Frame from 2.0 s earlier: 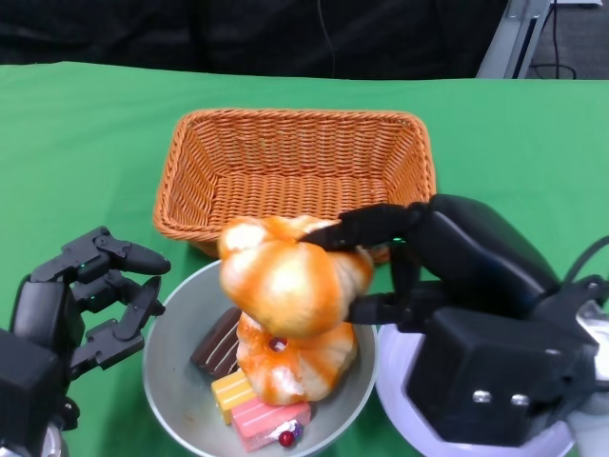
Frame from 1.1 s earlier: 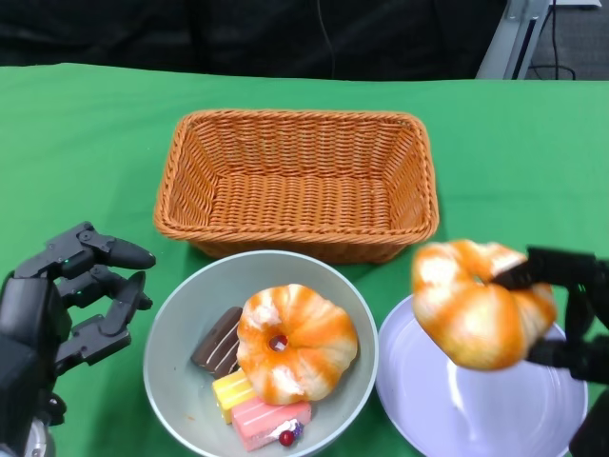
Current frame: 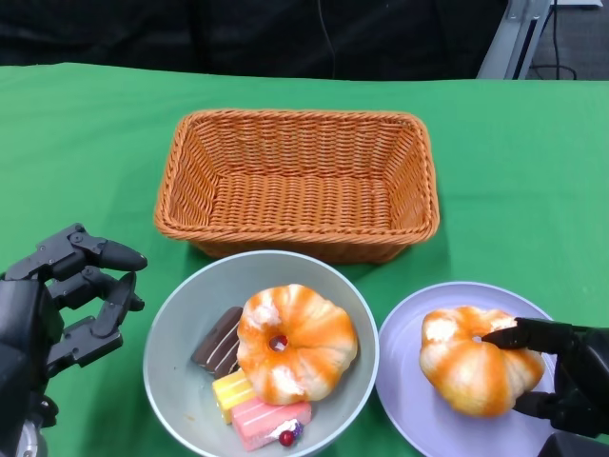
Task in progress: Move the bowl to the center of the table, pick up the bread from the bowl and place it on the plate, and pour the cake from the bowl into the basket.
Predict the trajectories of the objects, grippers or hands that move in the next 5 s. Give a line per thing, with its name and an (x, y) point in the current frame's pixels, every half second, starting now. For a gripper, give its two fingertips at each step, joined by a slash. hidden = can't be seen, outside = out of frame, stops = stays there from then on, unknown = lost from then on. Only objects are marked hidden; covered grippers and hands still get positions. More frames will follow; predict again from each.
round orange bread: (481, 360) (468, 366) (455, 373) (442, 379) stops
left gripper: (133, 274)/(146, 263) (133, 274)/(146, 263) (133, 274)/(146, 263) (133, 274)/(147, 264) (135, 274)/(148, 264) (142, 275)/(154, 264) (152, 277)/(164, 265) (164, 279)/(173, 266) (173, 281)/(180, 266) (180, 284)/(182, 267) (181, 282)/(182, 264)
right gripper: (514, 404)/(482, 338) (504, 413)/(469, 343) (495, 421)/(456, 348) (485, 430)/(443, 352) (482, 418)/(442, 303) (439, 416)/(393, 298) (368, 422)/(311, 323) (325, 422)/(265, 351) (319, 421)/(263, 373) (304, 434)/(239, 382) (297, 435)/(242, 390)

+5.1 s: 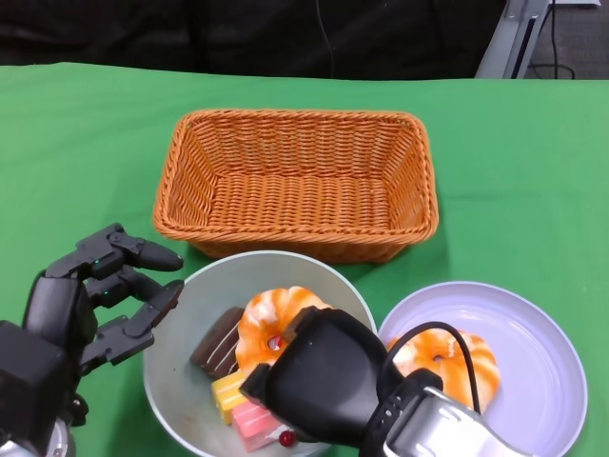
round orange bread: (296, 347) (298, 346) (294, 347) (293, 342) (303, 335) (321, 336) (320, 338) (314, 341) (311, 340) (314, 345) (325, 348)
pale gray-green bowl: (260, 355) (262, 357) (260, 357) (258, 352) (269, 342) (277, 331) (278, 330) (277, 331) (277, 331) (280, 334) (287, 342)
brown chocolate cake slice: (224, 344) (225, 345) (222, 346) (223, 339) (232, 328) (274, 302) (282, 298) (282, 299) (282, 299) (285, 298) (292, 296)
yellow striped cake slice: (243, 393) (244, 393) (242, 393) (241, 387) (247, 375) (261, 346) (263, 340) (261, 341) (261, 341) (263, 340) (267, 339)
salmon pink striped cake slice: (270, 421) (272, 421) (269, 420) (265, 413) (267, 398) (259, 380) stops
left gripper: (181, 282)/(182, 263) (176, 281)/(183, 265) (170, 279)/(181, 266) (168, 268)/(181, 256) (176, 268)/(189, 258) (182, 270)/(191, 259) (185, 274)/(191, 261) (188, 279)/(191, 264) (191, 282)/(194, 267) (191, 280)/(195, 266) (187, 274)/(194, 261)
right gripper: (296, 434)/(245, 391) (294, 425)/(245, 386) (285, 431)/(238, 384) (282, 422)/(232, 375) (287, 390)/(243, 359) (293, 378)/(259, 359) (295, 358)/(264, 344) (296, 336)/(268, 325) (308, 362)/(270, 339) (310, 404)/(260, 345) (307, 422)/(257, 349)

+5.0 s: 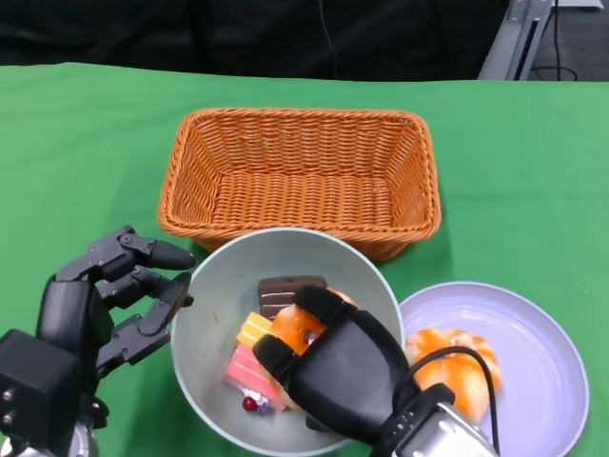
round orange bread: (325, 348) (328, 338) (324, 334) (320, 331) (319, 320) (321, 300) (324, 283) (350, 270) (385, 264) (434, 291) (483, 317)
pale gray-green bowl: (287, 342) (289, 328) (287, 322) (285, 317) stops
yellow striped cake slice: (267, 339) (271, 335) (271, 330) (270, 326) stops
salmon pink striped cake slice: (259, 378) (263, 371) (261, 365) (260, 359) stops
orange wicker basket: (299, 182) (299, 182) (299, 177) (299, 172) stops
left gripper: (187, 274)/(194, 261) (183, 276)/(192, 264) (182, 276)/(194, 264) (181, 277)/(195, 265) (181, 277)/(196, 266) (181, 277)/(195, 266) (181, 277)/(195, 266) (177, 277)/(190, 265) (173, 276)/(185, 263) (168, 275)/(179, 262) (164, 273)/(174, 260)
right gripper: (307, 422)/(257, 349) (316, 403)/(265, 347) (307, 387)/(261, 335) (298, 371)/(257, 324) (291, 349)/(256, 310) (288, 321)/(257, 292) (286, 297)/(260, 277) (312, 280)/(291, 265) (347, 269)/(330, 259) (398, 295)/(379, 285) (448, 321)/(428, 310)

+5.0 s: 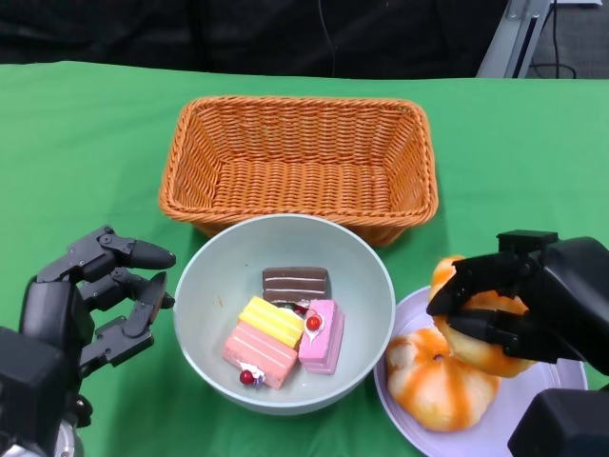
round orange bread: (483, 317) (511, 343) (533, 353) (527, 356) (519, 356) (505, 346) (496, 339) stops
left gripper: (164, 273)/(174, 260) (160, 274)/(170, 259) (158, 275)/(168, 260) (158, 280)/(168, 265) (160, 286)/(169, 271) (162, 284)/(170, 270) (162, 283)/(170, 269) (160, 281)/(171, 269) (157, 281)/(171, 271) (158, 283)/(167, 257) (178, 378)/(208, 292)
right gripper: (448, 321)/(428, 310) (471, 339)/(453, 328) (487, 347)/(469, 334) (494, 366)/(470, 331) (498, 382)/(471, 326) (511, 382)/(484, 325) (523, 380)/(495, 326) (515, 365)/(484, 305) (498, 346)/(467, 288) (508, 329)/(491, 345) (521, 316)/(504, 387)

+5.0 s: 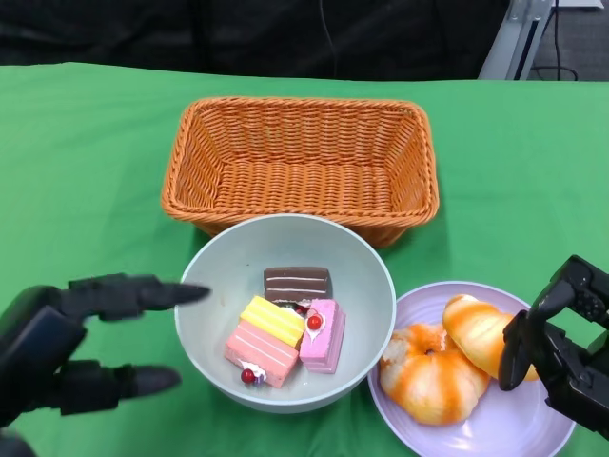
pale gray-green bowl: (284, 314) (284, 314) (284, 314) (284, 314) (278, 315) (274, 314) (282, 307) (285, 302) (283, 302) (278, 308) (286, 259)
brown chocolate cake slice: (295, 286) (295, 286) (295, 286) (295, 286) (293, 285) (292, 281) (298, 274) (295, 272) (289, 274) (285, 284) (292, 243)
yellow striped cake slice: (270, 323) (270, 323) (270, 323) (270, 323) (268, 323) (268, 320) (274, 312) (274, 310) (270, 312) (266, 322) hidden
salmon pink striped cake slice: (259, 355) (259, 355) (259, 355) (259, 355) (257, 356) (257, 353) (264, 346) (266, 343) (264, 345) (260, 353) hidden
lilac pink cake slice with cherry: (321, 337) (321, 337) (321, 337) (321, 337) (319, 337) (318, 334) (323, 327) (323, 322) (319, 322) (317, 331) hidden
left gripper: (178, 378)/(208, 292) (186, 421)/(243, 362) (192, 415)/(246, 372) (198, 411)/(249, 379) (199, 412)/(250, 382) (201, 413)/(252, 382) (210, 408)/(260, 374) (221, 398)/(259, 375) (225, 396)/(254, 380) (219, 404)/(248, 374) (232, 353)/(254, 305)
right gripper: (521, 316)/(504, 387) (517, 315)/(501, 385) (508, 322)/(492, 393) (502, 327)/(485, 400) (501, 329)/(483, 404) (500, 329)/(483, 404) (499, 329)/(482, 404) (498, 329)/(481, 404) (497, 329)/(479, 403) (493, 331)/(476, 400) (486, 339)/(470, 403)

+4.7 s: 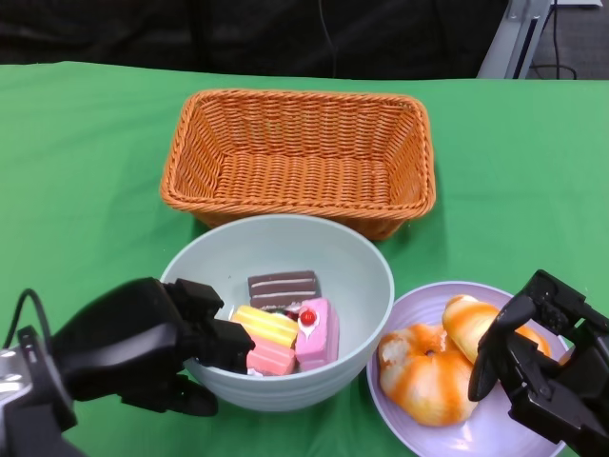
pale gray-green bowl: (276, 311) (293, 224) (310, 138) (344, 75) (360, 49) (371, 31) (372, 24) (367, 15) (355, 6) stops
brown chocolate cake slice: (284, 290) (298, 211) (313, 131) (340, 78) hidden hidden hidden (340, 177) stops
yellow striped cake slice: (265, 328) hidden hidden hidden hidden hidden hidden (282, 182) stops
salmon pink striped cake slice: (259, 358) hidden hidden hidden hidden hidden hidden (304, 168) stops
left gripper: (215, 408)/(245, 369) (244, 316)/(261, 262) (273, 225)/(277, 154) (324, 153)/(325, 76) (370, 116)/(365, 41) (381, 53)/(340, 19) (361, 9)/(312, 31) (336, 1)/(309, 42) (313, 0)/(305, 43) stops
right gripper: (492, 332)/(474, 398) (482, 343)/(468, 407) (472, 354)/(461, 416) (467, 364)/(458, 424) (466, 371)/(457, 429) (464, 377)/(455, 433) (462, 380)/(453, 436) (459, 382)/(451, 438) stops

